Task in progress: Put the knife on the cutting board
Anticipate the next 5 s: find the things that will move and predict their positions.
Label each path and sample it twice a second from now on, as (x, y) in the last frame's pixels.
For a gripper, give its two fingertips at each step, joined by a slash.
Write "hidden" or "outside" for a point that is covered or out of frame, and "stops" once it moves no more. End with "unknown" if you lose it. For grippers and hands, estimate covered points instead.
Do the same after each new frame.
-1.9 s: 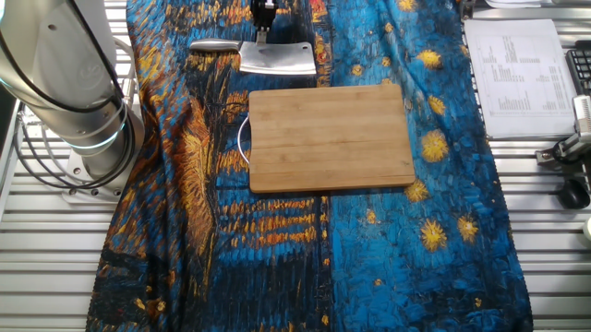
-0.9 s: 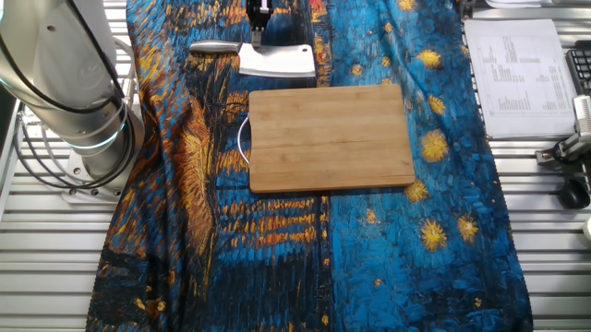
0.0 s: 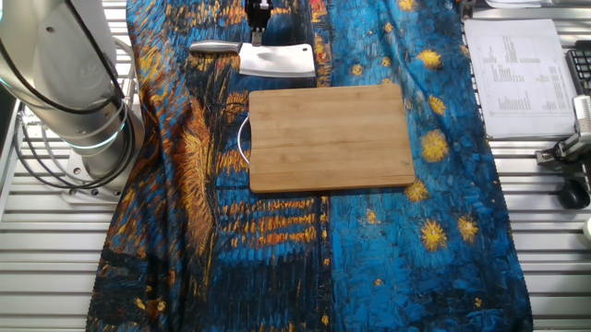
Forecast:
gripper: (253, 41)/(254, 44) (248, 41)/(250, 44) (244, 41)/(245, 45) (238, 39)/(239, 44) (236, 39)/(236, 44) (235, 36)/(236, 47) stops

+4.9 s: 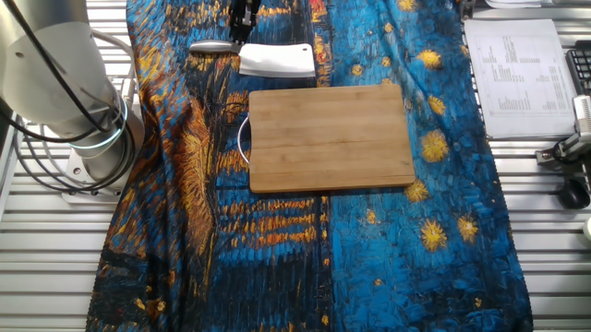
steel cleaver knife: (263, 57) (264, 56) (264, 55) (264, 53) (265, 50) (270, 48) (277, 47) (284, 45) (294, 42) (301, 41) (306, 37)
gripper: (234, 40)/(235, 50) (236, 38)/(237, 49) (235, 38)/(237, 49) (236, 39)/(236, 48) (235, 40)/(235, 48) (240, 40)/(240, 46) (247, 39)/(247, 46) (255, 36)/(256, 42) (262, 34)/(263, 41) (270, 32)/(271, 38) (275, 30)/(276, 36)

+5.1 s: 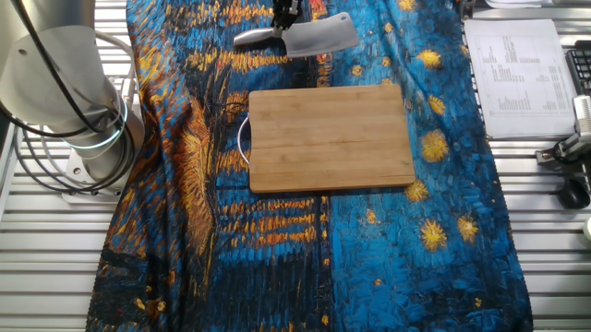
gripper: (276, 29)/(277, 35) (281, 26)/(282, 32) (281, 27)/(283, 32) (282, 27)/(283, 32) (284, 27)/(286, 33) (287, 28)/(288, 33) (288, 31)/(288, 31) (283, 35)/(283, 35) (278, 35)/(282, 45) (275, 37)/(280, 48) (276, 39)/(281, 50)

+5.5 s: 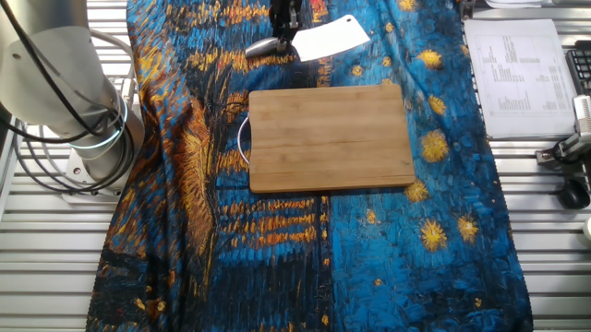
gripper: (276, 41)/(280, 50) (276, 42)/(280, 49) (276, 39)/(280, 46) (275, 33)/(279, 40) (279, 31)/(283, 39) (282, 31)/(286, 38) (285, 31)/(289, 38) (282, 32)/(287, 39) stops

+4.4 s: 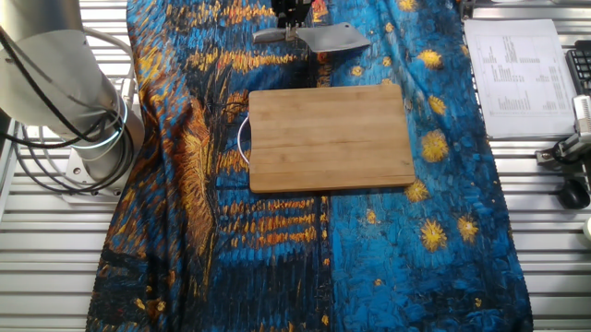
steel cleaver knife: (321, 38) (320, 37) (318, 37) (317, 37) (314, 39) (313, 40) (311, 43) (309, 45) stops
gripper: (282, 33)/(288, 38) (279, 35)/(286, 39) (280, 35)/(287, 38) (279, 36)/(286, 38) (276, 38)/(284, 39) (275, 39)/(282, 40) (274, 43)/(281, 44) stops

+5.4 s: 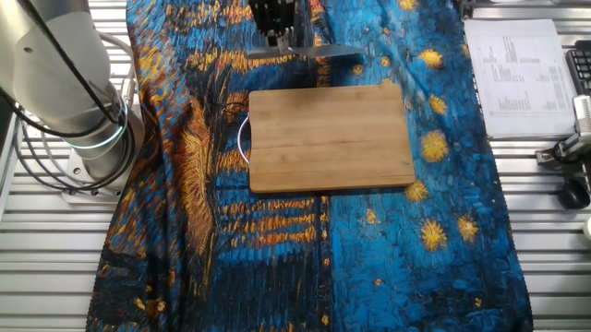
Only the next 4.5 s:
steel cleaver knife: (311, 51) (308, 62) (310, 68) (311, 75) (312, 79) (313, 81) (315, 82) (318, 86) (321, 91) (325, 98)
gripper: (275, 51)/(282, 52) (273, 62)/(280, 62) (272, 71)/(280, 71) (276, 76)/(283, 77) (276, 78)/(284, 79) (277, 79)/(285, 80) (276, 79)/(283, 81) (277, 82)/(284, 83) (282, 92)/(289, 93) (285, 102)/(292, 104)

